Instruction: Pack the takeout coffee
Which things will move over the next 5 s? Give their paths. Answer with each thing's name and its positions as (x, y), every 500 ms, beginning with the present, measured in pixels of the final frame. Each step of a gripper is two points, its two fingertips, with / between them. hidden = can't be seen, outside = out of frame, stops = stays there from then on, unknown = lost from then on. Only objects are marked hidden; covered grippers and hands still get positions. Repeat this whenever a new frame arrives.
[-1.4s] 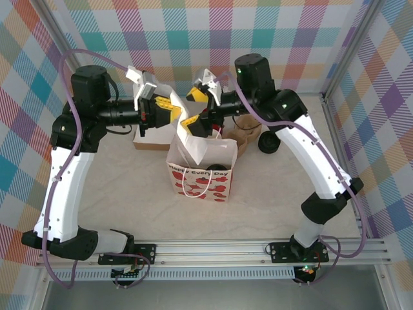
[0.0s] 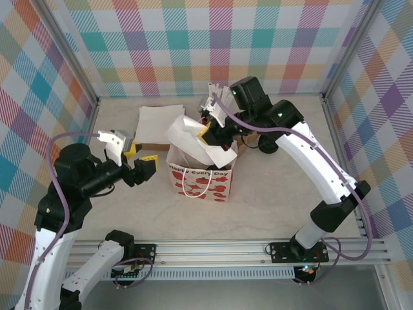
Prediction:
white paper napkin: (197, 142) (201, 151) (204, 160) (205, 165) (207, 166) stops
robot's left gripper: (143, 145)/(158, 156) (138, 147)/(154, 155) (137, 147)/(154, 154) (138, 146)/(154, 153) (139, 145)/(155, 153) (139, 144)/(157, 151) (132, 146)/(154, 146) (126, 149)/(151, 145) (121, 158)/(146, 152) (120, 162)/(144, 155) (120, 164)/(144, 156)
robot's right gripper: (200, 138)/(200, 138) (202, 146)/(202, 146) (201, 160)/(201, 160) (201, 167)/(201, 167) (199, 170)/(202, 164) (200, 163)/(206, 150) (217, 147)/(234, 128) (261, 136)/(287, 132) (281, 156)/(305, 160) (284, 161)/(306, 165) (279, 150)/(300, 152)

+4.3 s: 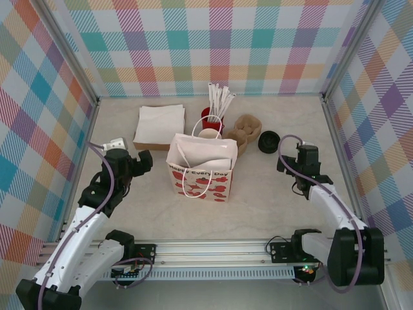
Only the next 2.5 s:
robot's left gripper: (119, 160)/(144, 153) (120, 164)/(144, 156) (120, 164)/(144, 156) (123, 161)/(147, 158) (131, 158)/(153, 158) (137, 158)/(159, 159)
robot's right gripper: (284, 160)/(307, 164) (281, 153)/(303, 156) (274, 150)/(295, 151) stops

